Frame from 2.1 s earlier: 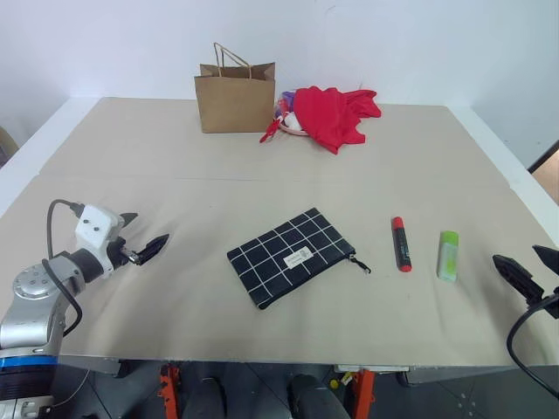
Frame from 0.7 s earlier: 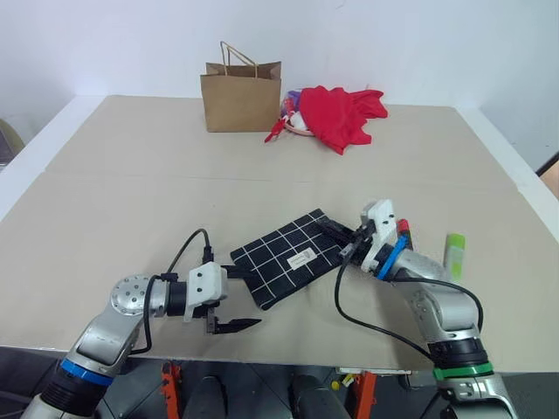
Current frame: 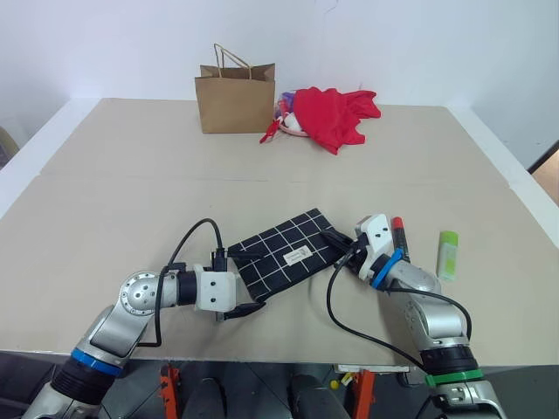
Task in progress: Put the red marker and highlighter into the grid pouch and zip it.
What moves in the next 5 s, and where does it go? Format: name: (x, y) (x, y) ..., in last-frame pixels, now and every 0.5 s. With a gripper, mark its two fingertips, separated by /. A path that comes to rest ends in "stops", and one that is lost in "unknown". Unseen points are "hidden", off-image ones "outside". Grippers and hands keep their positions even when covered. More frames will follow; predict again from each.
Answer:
black grid pouch: (290, 255) (287, 253) (283, 244) (275, 236) (280, 237) (283, 239) (291, 243) (300, 241) (307, 241) (303, 239) (297, 237)
left gripper: (265, 257)/(266, 303) (268, 258)/(269, 297) (273, 269)/(273, 274) (266, 254)/(266, 258) (269, 253)/(268, 258) (271, 254)/(270, 258) (275, 257)/(274, 261) (284, 254)/(283, 259) (292, 252)/(291, 258) (289, 252)/(288, 257) (283, 249)/(282, 254)
right gripper: (320, 233)/(323, 230) (317, 234)/(320, 230) (311, 237)/(314, 233) (337, 248)/(365, 223) (331, 272)/(356, 243) (341, 253)/(344, 250) (305, 257)/(307, 252) (271, 258)/(272, 253) (265, 248)/(269, 239) (322, 238)/(344, 214) (378, 233)/(414, 227)

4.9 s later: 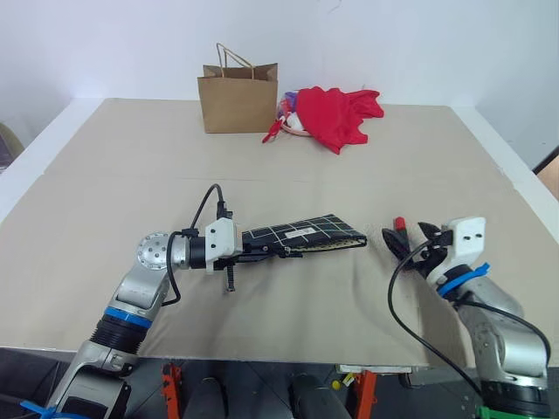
black grid pouch: (297, 237) (298, 238) (299, 240) (302, 243) (305, 246) (311, 248) stops
red-capped marker: (402, 244) (390, 232) (375, 216) (362, 250) (363, 264) (345, 261) (325, 250) stops
green highlighter: hidden hidden (451, 256) hidden hidden (451, 256) hidden hidden (457, 258) (409, 212) (369, 264)
left gripper: (283, 249)/(282, 254) (283, 250)/(282, 255) (284, 252)/(283, 257) (285, 254)/(284, 260) (287, 258)/(286, 263) (293, 259)/(293, 264) (293, 256)/(292, 261) stops
right gripper: (383, 229)/(418, 223) (375, 230)/(400, 220) (370, 225)/(383, 212) (366, 260)/(368, 245) (369, 274)/(370, 257) (348, 270)/(348, 252) (364, 279)/(368, 236) (403, 270)/(415, 245) (442, 261)/(463, 255) (397, 220)/(418, 211) (369, 278)/(368, 255)

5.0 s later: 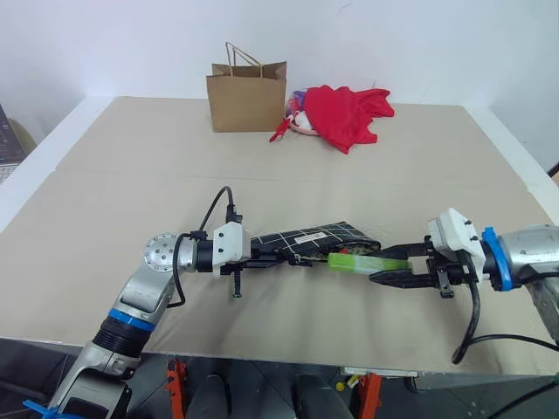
black grid pouch: (310, 244) (314, 245) (318, 244) (318, 245) (314, 245) (314, 246) (314, 248) (320, 252) (310, 246) stops
green highlighter: (369, 264) (357, 261) (342, 255) (332, 253) hidden hidden hidden hidden hidden hidden hidden
left gripper: (291, 253)/(290, 258) (294, 256)/(293, 261) (297, 256)/(296, 261) (297, 256)/(296, 262) (293, 251)/(293, 257) (294, 253)/(293, 259) (294, 253)/(293, 259) (300, 258)/(300, 264) (292, 256)/(291, 261) (292, 258)/(291, 264) (292, 261)/(291, 266)
right gripper: (369, 278)/(368, 255) (358, 273)/(357, 251) (346, 271)/(345, 245) (338, 288)/(336, 241) (308, 282)/(307, 229) (286, 272)/(287, 230) (286, 261)/(286, 255) (294, 268)/(294, 261) (301, 282)/(300, 239) (290, 280)/(290, 235) (280, 273)/(282, 235)

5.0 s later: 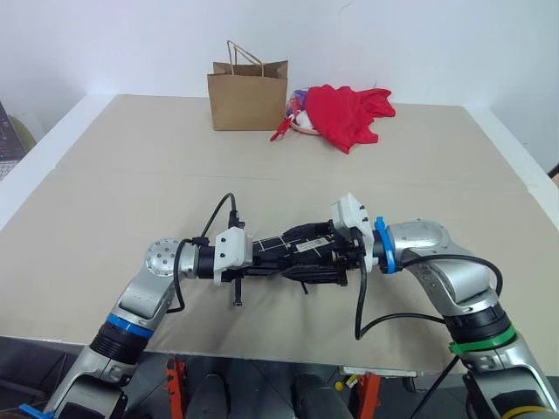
right gripper: (280, 273)/(282, 235) (279, 253)/(279, 249) (292, 256)/(293, 250) (292, 255)/(294, 246) (292, 258)/(294, 246) (293, 267)/(293, 251) (294, 276)/(293, 255) (290, 275)/(288, 256) (285, 278)/(285, 258) stops

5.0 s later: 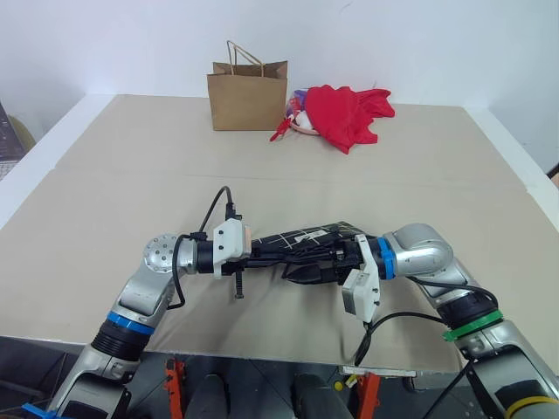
right gripper: (286, 278)/(285, 259) (284, 265)/(284, 260) (306, 264)/(301, 255) (294, 268)/(292, 258) (282, 258)/(282, 254) (291, 262)/(290, 254) (293, 258)/(293, 250) (296, 263)/(294, 235) (289, 265)/(287, 248) (286, 264)/(285, 251) (283, 263)/(283, 257)

